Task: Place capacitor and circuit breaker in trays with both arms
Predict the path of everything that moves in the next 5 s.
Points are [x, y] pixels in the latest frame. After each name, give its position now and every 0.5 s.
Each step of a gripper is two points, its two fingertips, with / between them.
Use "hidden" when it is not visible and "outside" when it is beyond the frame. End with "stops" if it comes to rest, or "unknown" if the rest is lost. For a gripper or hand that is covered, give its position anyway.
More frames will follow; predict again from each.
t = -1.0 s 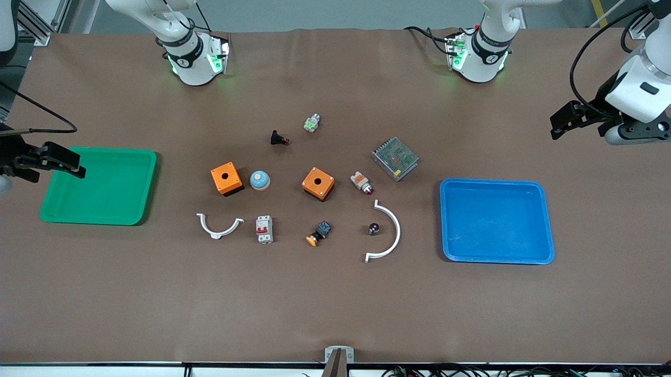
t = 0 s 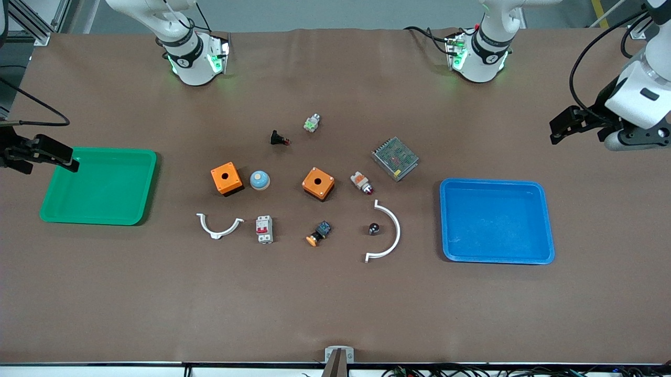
small black cylindrical capacitor: [373, 228] [373, 228] [373, 228] [373, 228] hidden hidden hidden hidden [451, 234] [476, 227] [482, 225]
white circuit breaker with red switch: [264, 229] [264, 229] [264, 229] [264, 229] [264, 229] [264, 229] [264, 229] [264, 229] [264, 231] [262, 235] [210, 231]
robot's left gripper: [553, 141]/[597, 139] [509, 168]/[549, 170] [436, 201]/[471, 199] [377, 226]/[405, 218] [362, 235]/[382, 227] [361, 231]/[378, 225] [368, 235]/[378, 232] [407, 244]/[418, 240] [464, 235]/[475, 232] [481, 229]/[491, 226] [478, 225]/[491, 221]
robot's right gripper: [34, 170]/[77, 168] [32, 166]/[75, 165] [65, 175]/[107, 171] [154, 202]/[190, 196] [209, 208]/[241, 203] [233, 219]/[263, 214] [251, 225]/[280, 221] [251, 229]/[279, 226] [252, 231]/[278, 228] [260, 233]/[272, 232] [203, 232]/[216, 232]

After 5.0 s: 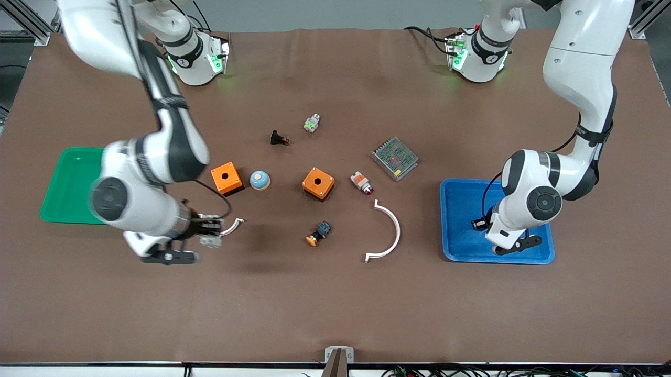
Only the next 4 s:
white circuit breaker with red switch: [210, 231] [134, 201] [112, 187] [99, 184] [103, 182] [106, 182] stops
robot's left gripper: [478, 225]/[491, 221] [472, 228]/[500, 221] [521, 218]/[558, 214] [586, 184]/[632, 183] [579, 140]/[625, 141] [562, 126]/[607, 128] [566, 120]/[612, 121] [565, 123]/[611, 124] [563, 128]/[609, 129]
robot's right gripper: [203, 232]/[216, 232] [126, 202]/[141, 202] [104, 191]/[117, 190] [91, 187]/[103, 185] [96, 185]/[107, 184] [97, 184]/[108, 183] [101, 187]/[113, 185] [82, 196]/[110, 190] [77, 201]/[111, 196]

